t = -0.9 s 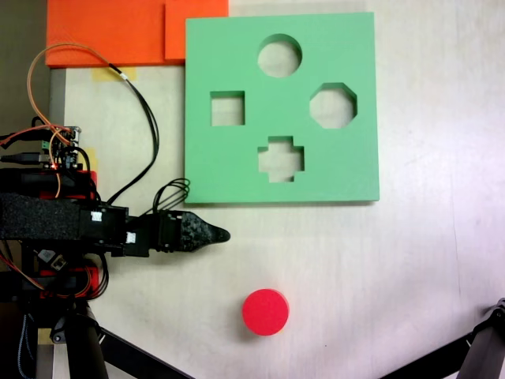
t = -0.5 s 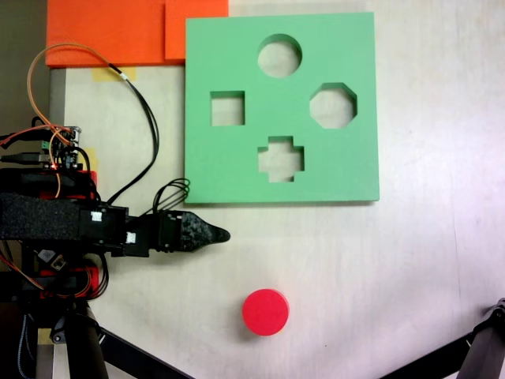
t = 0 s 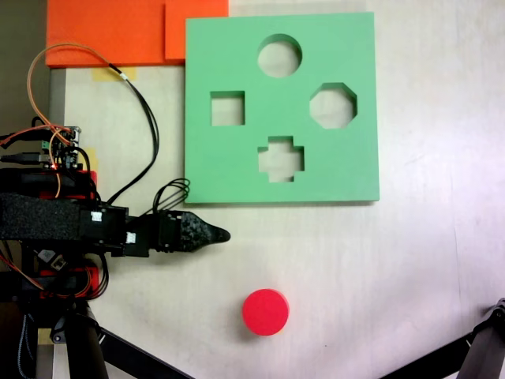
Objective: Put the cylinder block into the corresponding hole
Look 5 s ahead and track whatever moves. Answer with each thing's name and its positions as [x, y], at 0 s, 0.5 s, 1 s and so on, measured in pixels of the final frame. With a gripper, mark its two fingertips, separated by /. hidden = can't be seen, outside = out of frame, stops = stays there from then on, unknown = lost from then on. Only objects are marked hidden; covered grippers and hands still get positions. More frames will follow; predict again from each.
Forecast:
red cylinder block: [265, 312] [265, 312] [265, 312] [265, 312] [266, 312] [271, 309] [276, 303] [291, 234] [286, 115] [278, 48] [280, 40]
black robot gripper: [230, 235]/[229, 236] [230, 254]/[214, 284] [233, 272]/[195, 323] [254, 284]/[197, 340] [285, 290]/[235, 347] [298, 291]/[264, 343] [298, 286]/[273, 336] [306, 210]/[297, 267] [288, 86]/[308, 142] [269, 22]/[304, 69] [271, 14]/[306, 57]

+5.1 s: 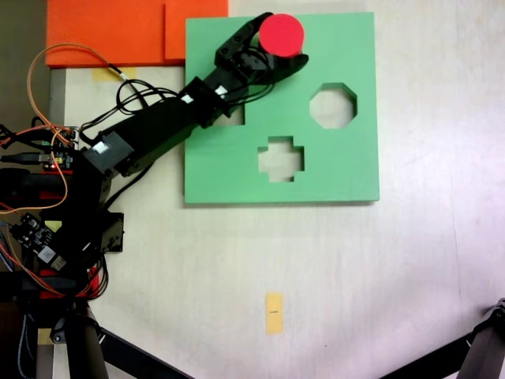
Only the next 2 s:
black robot gripper: [272, 14]/[307, 57] [274, 16]/[308, 58] [276, 62]/[301, 92] [278, 119]/[292, 135] [280, 176]/[283, 179]

